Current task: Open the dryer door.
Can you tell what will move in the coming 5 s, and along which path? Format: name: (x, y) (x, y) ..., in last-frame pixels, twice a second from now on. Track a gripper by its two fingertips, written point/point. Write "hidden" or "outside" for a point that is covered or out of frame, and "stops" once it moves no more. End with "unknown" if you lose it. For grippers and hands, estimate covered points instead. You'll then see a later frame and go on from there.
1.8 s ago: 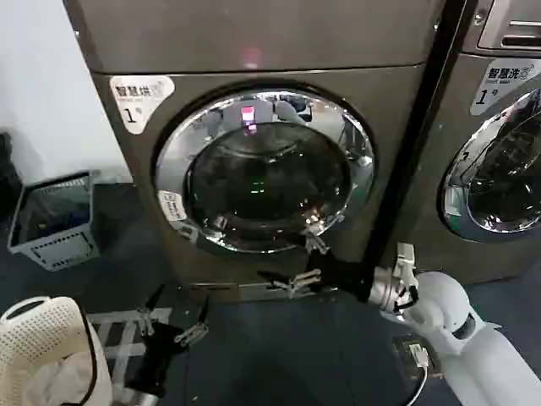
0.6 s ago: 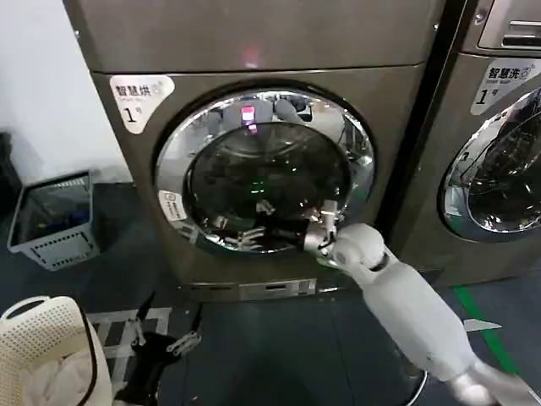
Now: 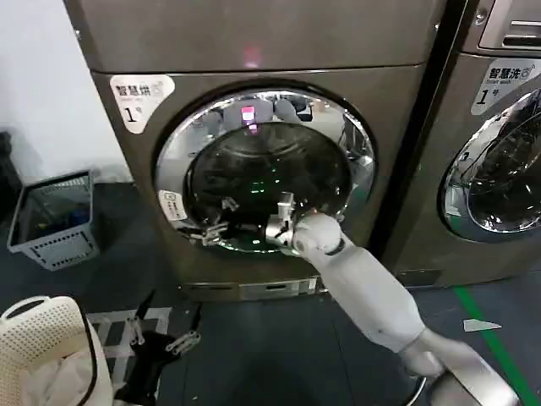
round chrome and glass dryer door: (265, 172) (265, 172) (264, 175) (265, 185) (266, 204) (283, 228) (308, 254) (319, 263) (342, 269) (388, 272) (437, 268)
left gripper: (155, 288)/(200, 302) (150, 286)/(196, 300) (127, 282)/(175, 292) (89, 273)/(139, 278) (73, 257)/(122, 263) (113, 248)/(154, 267) (175, 246)/(206, 283) (222, 249)/(255, 295) (267, 250)/(299, 302) (320, 237)/(346, 293) (368, 225)/(399, 280)
right gripper: (176, 231)/(202, 200) (167, 228)/(192, 199) (159, 239)/(184, 205) (165, 263)/(184, 220) (199, 302)/(199, 250) (253, 348)/(235, 285) (312, 396)/(282, 320) (347, 392)/(324, 321) (396, 356)/(397, 305) (474, 378)/(485, 324) outside

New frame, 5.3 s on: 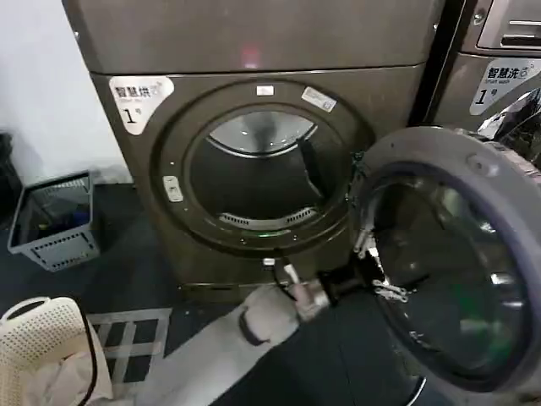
round chrome and glass dryer door: (465, 264) (482, 238) (480, 207) (482, 204) (483, 221) (482, 239) stops
left gripper: (393, 222)/(429, 276) (431, 211)/(462, 260) (423, 203)/(450, 246) (433, 208)/(462, 253) (401, 231)/(429, 280) (335, 257)/(353, 311) (230, 254)/(258, 282) (144, 296)/(176, 310) (104, 320)/(136, 325) (88, 346)/(103, 342) (73, 369)/(86, 358)

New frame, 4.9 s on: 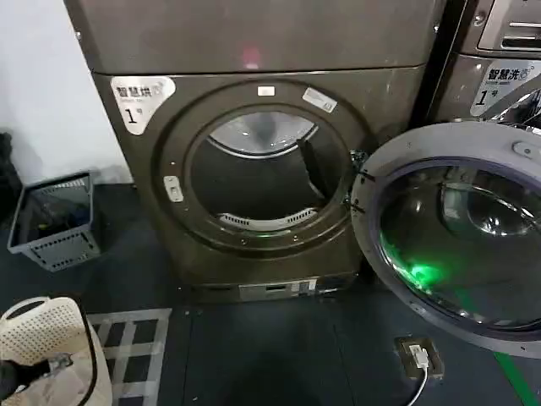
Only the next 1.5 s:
left gripper: (74, 369)/(88, 358) (69, 372)/(81, 361) (68, 375)/(79, 364) (68, 376)/(78, 366)

